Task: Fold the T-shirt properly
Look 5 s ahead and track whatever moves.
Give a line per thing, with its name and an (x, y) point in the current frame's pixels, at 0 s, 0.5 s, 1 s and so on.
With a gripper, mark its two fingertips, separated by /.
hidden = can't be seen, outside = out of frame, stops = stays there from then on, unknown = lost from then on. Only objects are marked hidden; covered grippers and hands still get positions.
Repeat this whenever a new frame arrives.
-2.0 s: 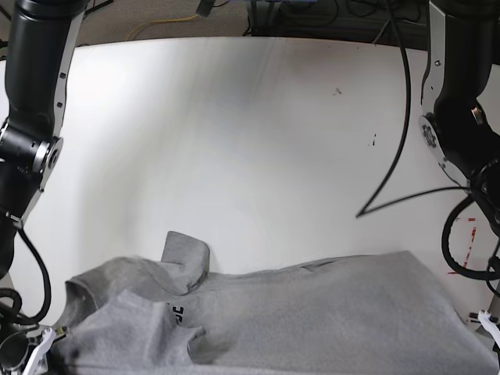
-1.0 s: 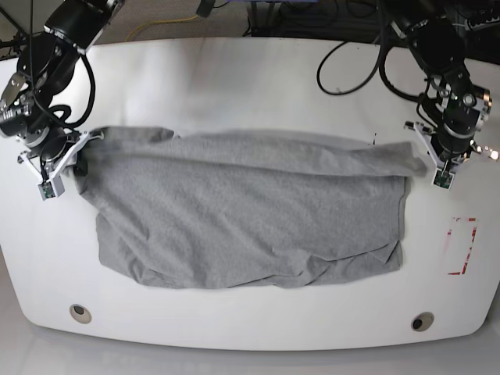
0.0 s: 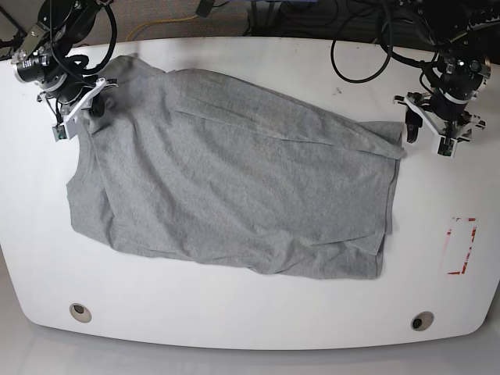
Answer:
grey T-shirt: (228, 177) (228, 177) (228, 177) (228, 177) (229, 176) (237, 173) (256, 163) (259, 159) (257, 152) (256, 153) (249, 168)
robot's left gripper: (439, 150)/(416, 144) (421, 153)/(399, 149) (411, 167)/(389, 162) (397, 162)/(379, 158) (400, 172)/(398, 171) (421, 147)/(419, 146) (445, 110)/(443, 110) (445, 101)/(443, 100) (442, 86)/(440, 85) (445, 92)/(443, 92) (453, 147)/(451, 146)
robot's right gripper: (99, 115)/(98, 115) (98, 120)/(97, 120) (98, 125)/(97, 125) (102, 124)/(101, 125) (103, 127)/(102, 127) (103, 120)/(103, 120) (118, 94)/(118, 94) (121, 87)/(121, 87) (111, 73)/(110, 73) (102, 89)/(100, 89) (97, 90)/(96, 90)

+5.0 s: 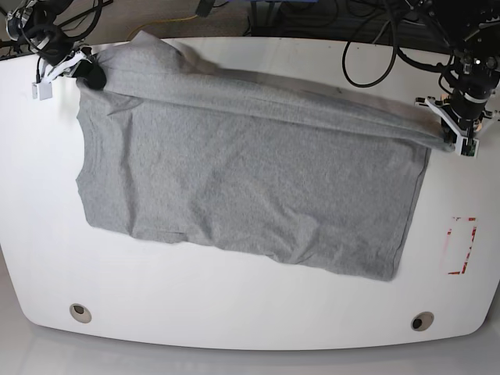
grey T-shirt: (249, 168) (243, 179) (242, 186) (241, 187) (242, 187) stops
robot's left gripper: (453, 147)/(451, 146) (433, 187)/(431, 187) (420, 204)/(419, 204) (420, 212)/(401, 206) (426, 190)/(410, 184) (415, 176)/(399, 171) (413, 176)/(397, 171) (414, 171)/(398, 166) (415, 171)/(399, 165) (416, 171)/(400, 165) (431, 174)/(415, 170)
robot's right gripper: (97, 90)/(96, 90) (94, 123)/(93, 123) (88, 146)/(87, 146) (92, 147)/(72, 137) (112, 99)/(97, 92) (149, 106)/(135, 101) (140, 109)/(140, 109) (123, 143)/(122, 143) (108, 171)/(108, 171) (95, 170)/(78, 166) (86, 140)/(66, 136)

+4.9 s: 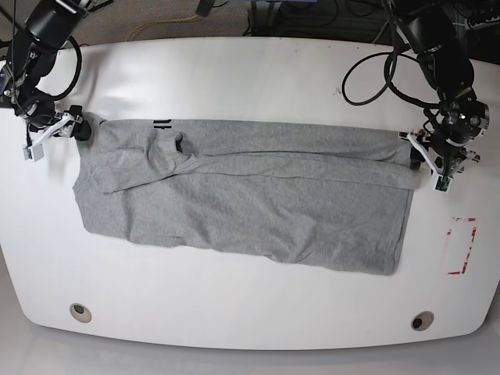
grey T-shirt: (245, 189) (245, 189) (249, 160) (251, 144) (253, 136) (255, 131) stops
robot's left gripper: (433, 179)/(416, 174) (423, 168)/(407, 164) (422, 134)/(421, 133) (428, 95)/(419, 91) (435, 115)/(420, 110) (413, 122)/(398, 117) (420, 123)/(406, 119) (425, 128)/(411, 123) (420, 148)/(405, 144) (422, 146)/(406, 141) (438, 183)/(415, 177)
robot's right gripper: (85, 142)/(65, 138) (90, 138)/(80, 136) (79, 116)/(77, 116) (87, 99)/(64, 102) (118, 108)/(95, 113) (158, 116)/(140, 123) (129, 106)/(112, 112) (106, 132)/(88, 137) (91, 193)/(74, 194) (110, 200)/(95, 198) (124, 198)/(118, 197)

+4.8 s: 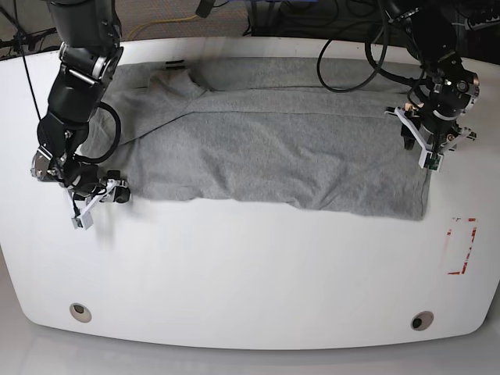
grey T-shirt: (257, 132) (257, 132) (257, 132) (257, 132) (258, 138) (258, 143) (258, 131) (256, 118) (251, 111) (248, 106) (249, 106)
robot's left gripper: (426, 158)/(411, 153) (460, 204)/(427, 207) (449, 216)/(420, 222) (423, 219)/(400, 222) (411, 224)/(409, 225) (415, 232)/(413, 232) (416, 201)/(414, 200) (430, 165)/(429, 164) (428, 133)/(426, 132) (440, 142)/(419, 135) (425, 157)/(403, 150)
robot's right gripper: (125, 200)/(110, 198) (123, 198)/(121, 197) (123, 197)/(121, 197) (123, 197)/(121, 197) (113, 205)/(112, 205) (97, 213)/(96, 213) (81, 192)/(80, 192) (79, 159)/(78, 159) (90, 136)/(86, 137) (112, 147)/(82, 152) (147, 160)/(124, 164)

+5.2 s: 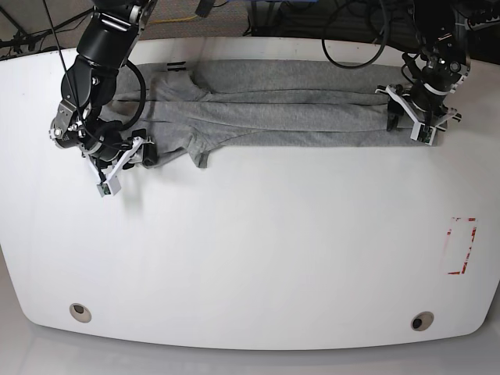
grey T-shirt: (249, 106) (251, 108) (250, 107) (250, 107) (251, 108) (252, 109) (254, 109) (247, 111) (233, 113) (219, 115) (211, 117)
robot's left gripper: (415, 142)/(395, 136) (414, 135)/(397, 130) (410, 137)/(393, 131) (410, 140)/(393, 135) (414, 149)/(397, 143) (463, 150)/(433, 148) (455, 118)/(425, 116) (434, 115)/(428, 115) (431, 128)/(428, 128) (335, 139)/(332, 137) (263, 138)/(261, 135)
robot's right gripper: (151, 164)/(132, 166) (125, 165)/(124, 165) (105, 134)/(105, 134) (100, 107)/(84, 108) (110, 121)/(87, 124) (150, 108)/(131, 109) (156, 110)/(137, 112) (153, 109)/(139, 110) (140, 109)/(135, 110) stops

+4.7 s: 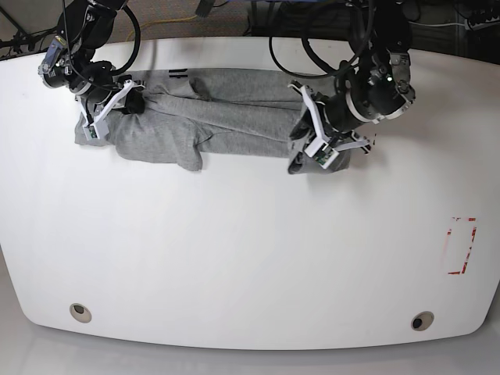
grey T-shirt: (214, 116) (209, 117) (203, 117) (199, 117) (198, 119) (197, 120) (198, 122) (201, 130) (210, 134) (211, 135) (207, 133)
robot's left gripper: (302, 145)/(299, 143) (265, 144)/(259, 138) (233, 145)/(219, 122) (318, 144)/(304, 131) (315, 131)/(302, 120) (313, 134)/(300, 123) (315, 140)/(302, 131) (309, 144)/(296, 135) (288, 140)/(275, 129) (269, 178)/(255, 166) (236, 180)/(224, 170)
robot's right gripper: (138, 110)/(133, 110) (138, 113)/(133, 113) (134, 115)/(129, 115) (97, 126)/(76, 124) (79, 120)/(55, 108) (104, 126)/(84, 115) (98, 121)/(95, 119) (107, 142)/(103, 143) (178, 153)/(174, 155) (175, 153)/(171, 155) (174, 155)/(170, 157)

